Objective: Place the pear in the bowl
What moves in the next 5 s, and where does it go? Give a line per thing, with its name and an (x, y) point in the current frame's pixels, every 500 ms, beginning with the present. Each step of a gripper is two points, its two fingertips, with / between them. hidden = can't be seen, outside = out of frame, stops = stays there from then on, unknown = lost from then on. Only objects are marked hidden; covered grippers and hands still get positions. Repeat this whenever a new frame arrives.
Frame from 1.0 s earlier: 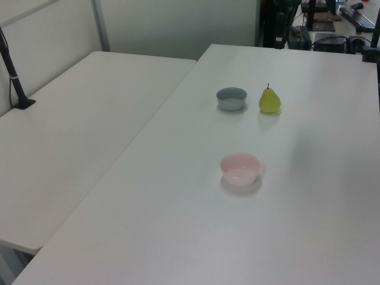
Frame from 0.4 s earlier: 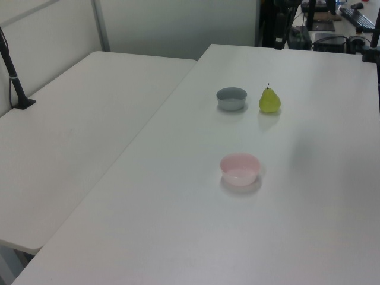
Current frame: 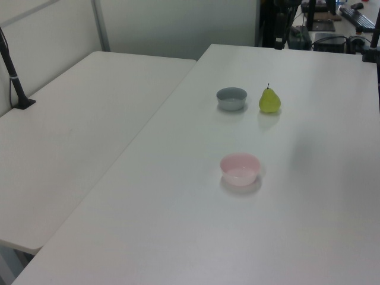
green pear: (270, 101) (270, 101) (270, 101) (270, 101) (270, 101) (269, 101) (269, 101) (268, 87) (274, 51) (267, 54) (260, 85)
gripper: (285, 40)/(278, 50) (286, 36)/(281, 47) (294, 26)/(296, 37) (285, 48)/(284, 59) (278, 78)/(274, 91) (271, 94)/(267, 106) (272, 100)/(268, 109) (271, 86)/(268, 95) (275, 51)/(272, 59) (270, 49)/(269, 57) (263, 83)/(262, 91)

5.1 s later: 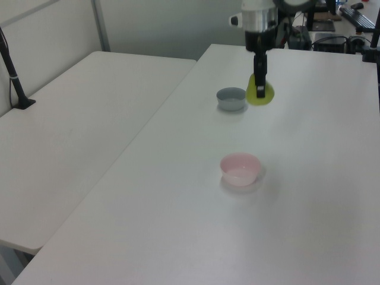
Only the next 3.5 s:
green pear: (259, 90) (244, 132) (239, 156) (240, 160) (245, 167) stops
gripper: (261, 89)/(260, 98) (246, 129)/(245, 140) (240, 152)/(239, 165) (241, 155)/(240, 168) (239, 145)/(236, 162) (253, 91)/(247, 104) (277, 48)/(268, 57) (287, 31)/(278, 40)

